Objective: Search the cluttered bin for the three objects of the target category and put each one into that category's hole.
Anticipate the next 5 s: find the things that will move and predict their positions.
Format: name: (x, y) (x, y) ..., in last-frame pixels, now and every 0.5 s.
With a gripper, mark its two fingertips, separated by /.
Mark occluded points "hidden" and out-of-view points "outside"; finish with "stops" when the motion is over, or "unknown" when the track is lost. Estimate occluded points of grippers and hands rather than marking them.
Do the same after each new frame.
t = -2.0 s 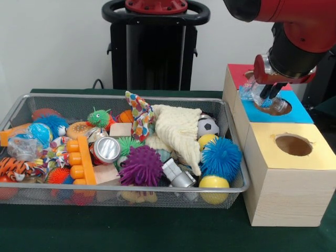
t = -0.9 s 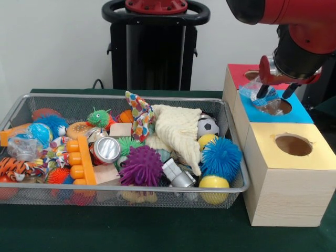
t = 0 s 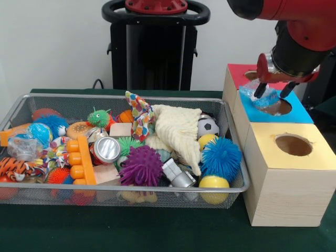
gripper: (275, 96)/(257, 97) (297, 89)/(276, 90) (321, 69)/(297, 70) (264, 62)/(243, 58) (224, 61)/(203, 56) (193, 69)/(172, 64) (195, 81)/(175, 76) (183, 76)/(165, 72) (111, 57)/(90, 54) (49, 58)/(28, 58) (50, 65)/(28, 66)

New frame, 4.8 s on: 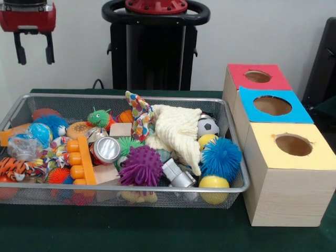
gripper: (45, 62)/(23, 63) (65, 66)/(44, 68) (79, 69)/(58, 72) (70, 78)/(49, 80) (53, 87)/(30, 89) (40, 92)/(13, 94) (39, 97)/(10, 99) (36, 113)/(6, 115) (17, 121)/outside (1, 118)/outside (13, 127)/outside

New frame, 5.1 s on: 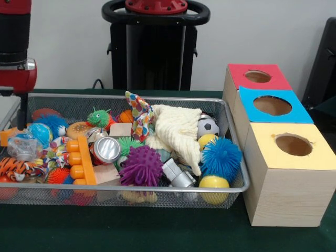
gripper: (14, 129)/outside outside (2, 133)/outside (17, 141)/outside (30, 146)/(5, 150) (46, 153)/(23, 158) (60, 156)/(37, 161) (59, 150)/(37, 155) (49, 144)/(27, 148) (37, 148)/(15, 151) (40, 156)/(18, 160)

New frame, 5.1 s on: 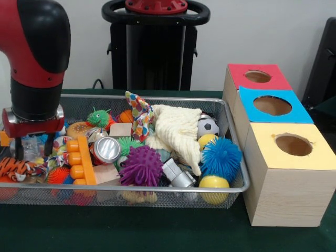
crushed clear plastic bottle: (27, 149) (29, 139) (20, 138) (19, 139) stops
blue patterned ball: (40, 134) (48, 124) (56, 109) (71, 112) stops
orange toy building block: (16, 135) (14, 121) (17, 112) (13, 122) stops
gripper: (41, 156)/(20, 160) (42, 145)/(22, 149) (39, 116)/(20, 120) (28, 106)/(8, 109) (15, 123)/outside (13, 142)/outside (27, 146)/(4, 148) (32, 148)/(10, 151) (53, 140)/(32, 144) (60, 135)/(40, 139) (48, 128)/(28, 132)

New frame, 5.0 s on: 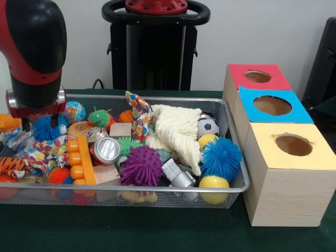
crushed clear plastic bottle: (18, 140) (18, 140) (18, 140) (18, 140) (18, 140) (18, 140) (18, 140) (19, 140) (21, 141) (24, 143) (26, 142)
gripper: (47, 128)/(27, 131) (43, 124)/(22, 127) (43, 126)/(22, 128) (40, 133)/(19, 135) (39, 132)/(17, 134) (33, 129)/(12, 131) (30, 129)/(9, 131) (27, 143)/(5, 145) (29, 147)/(8, 149) (31, 151)/(11, 154) (36, 148)/(15, 151)

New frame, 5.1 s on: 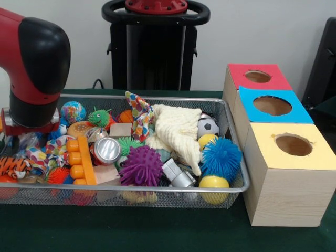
crushed clear plastic bottle: (27, 142) (25, 140) (21, 140) (19, 140) (19, 140) (18, 137) (20, 138) (23, 139) (23, 139) (25, 139) (25, 140)
gripper: (36, 147)/(15, 150) (33, 142)/(12, 144) (27, 139)/(6, 141) (21, 135)/outside (24, 137)/(3, 138) (23, 140)/(2, 142) (25, 143)/(10, 144) (20, 145)/(20, 145) (21, 145)/(21, 145) (30, 144)/(16, 145) (33, 143)/(13, 145)

